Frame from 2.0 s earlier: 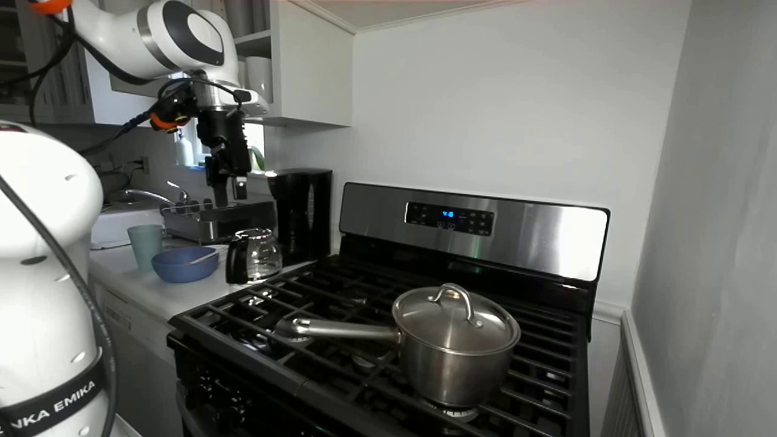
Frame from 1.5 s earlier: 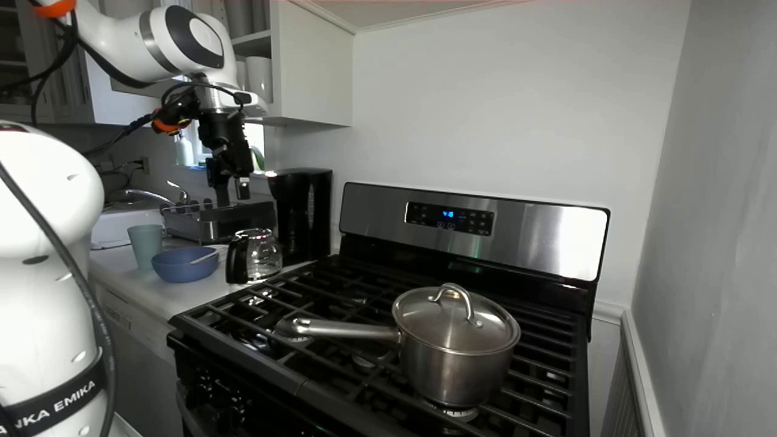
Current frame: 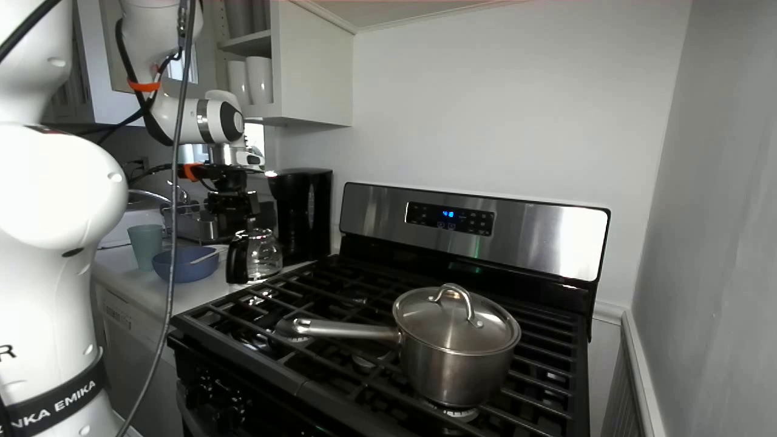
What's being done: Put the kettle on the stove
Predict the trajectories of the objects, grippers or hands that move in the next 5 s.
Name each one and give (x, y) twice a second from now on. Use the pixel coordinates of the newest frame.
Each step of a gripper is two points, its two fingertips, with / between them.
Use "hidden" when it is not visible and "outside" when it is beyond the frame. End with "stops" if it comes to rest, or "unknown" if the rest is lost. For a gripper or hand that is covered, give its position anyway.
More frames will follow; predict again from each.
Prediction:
glass kettle with black handle: (254, 256) (254, 256) (254, 256) (254, 256) (254, 256) (255, 256) (255, 256) (255, 255) (255, 253) (257, 248) (260, 236)
gripper: (249, 231)/(225, 230) (248, 233)/(223, 231) (255, 239)/(230, 237) (252, 246)/(226, 243) (250, 249)/(232, 247) (247, 250)/(237, 250) (250, 252)/(236, 251) (252, 253)/(234, 251) (249, 251)/(239, 250) (248, 251)/(239, 250) (249, 232)/(240, 231)

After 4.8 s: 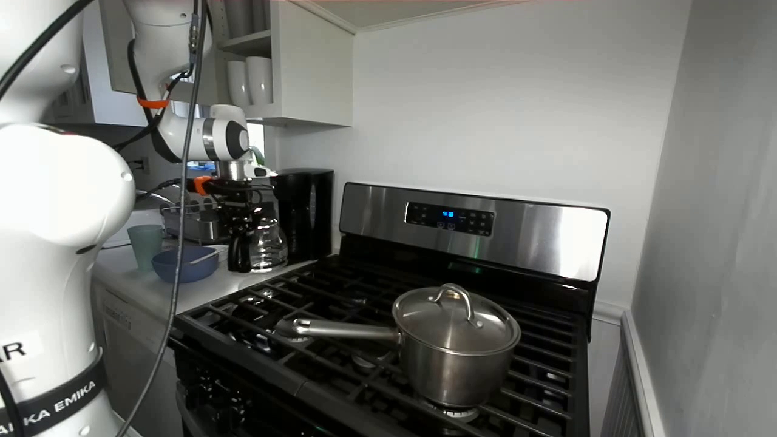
glass kettle with black handle: (257, 245) (262, 226) (276, 218) (294, 214) (294, 217) (304, 223) (318, 230) (326, 241) (329, 250) (333, 254) (336, 257)
gripper: (248, 243)/(239, 242) (250, 220)/(242, 220) (258, 206)/(252, 205) (280, 204)/(275, 203) (278, 207)/(272, 206) (291, 214)/(286, 212) (303, 221)/(299, 219) (309, 233)/(304, 230) (313, 244)/(309, 240) (320, 243)/(316, 240) (324, 248)/(320, 245)

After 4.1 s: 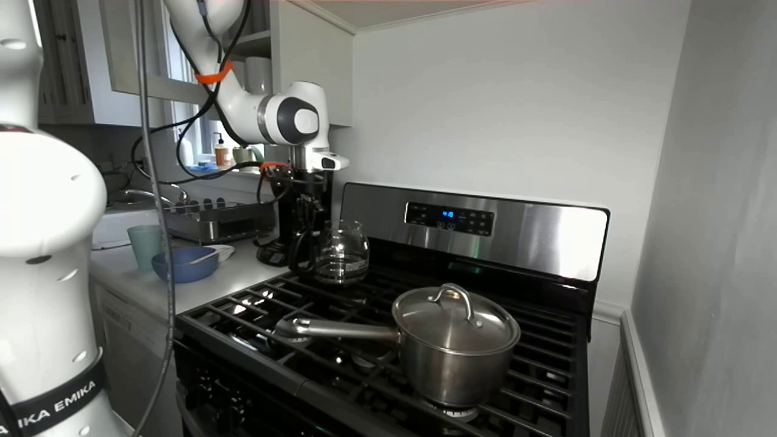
gripper: (315, 244)/(310, 240) (322, 245)/(318, 241) (325, 249)/(321, 246) (325, 251)/(322, 248) (328, 250)/(324, 247) (329, 250)/(326, 247) (327, 250)/(324, 247) (327, 250)/(325, 247) (326, 253)/(321, 246) (321, 239)/(314, 233) (311, 193)/(298, 190)

